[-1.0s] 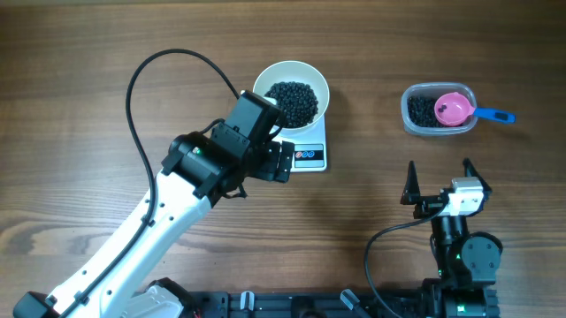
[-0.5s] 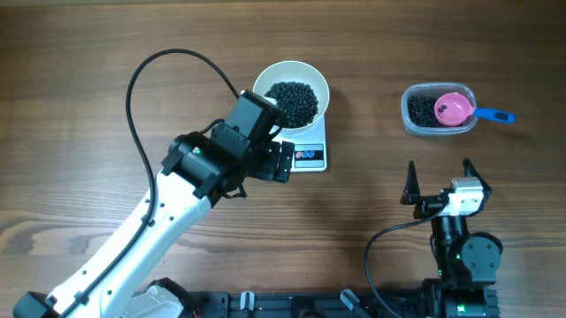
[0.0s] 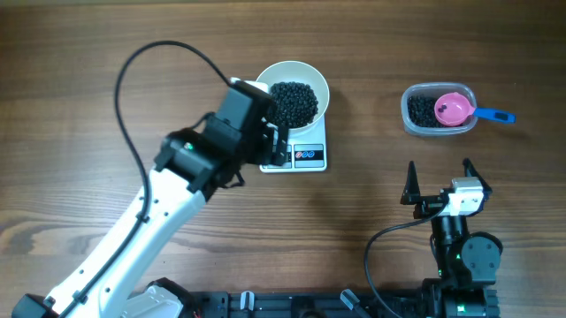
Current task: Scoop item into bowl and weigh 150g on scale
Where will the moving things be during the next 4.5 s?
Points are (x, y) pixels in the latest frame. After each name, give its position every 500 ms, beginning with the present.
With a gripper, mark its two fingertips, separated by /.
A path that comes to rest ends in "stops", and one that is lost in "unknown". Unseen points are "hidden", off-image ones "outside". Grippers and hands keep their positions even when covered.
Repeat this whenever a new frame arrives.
left gripper: (241, 122)/(281, 129) (178, 99)/(220, 93) (142, 122)/(186, 110) (114, 146)/(161, 134) (126, 162)/(175, 155) (140, 163)/(188, 160) (149, 167)/(196, 164) (150, 169)/(197, 165) (148, 169)/(195, 164) (145, 169)/(192, 164)

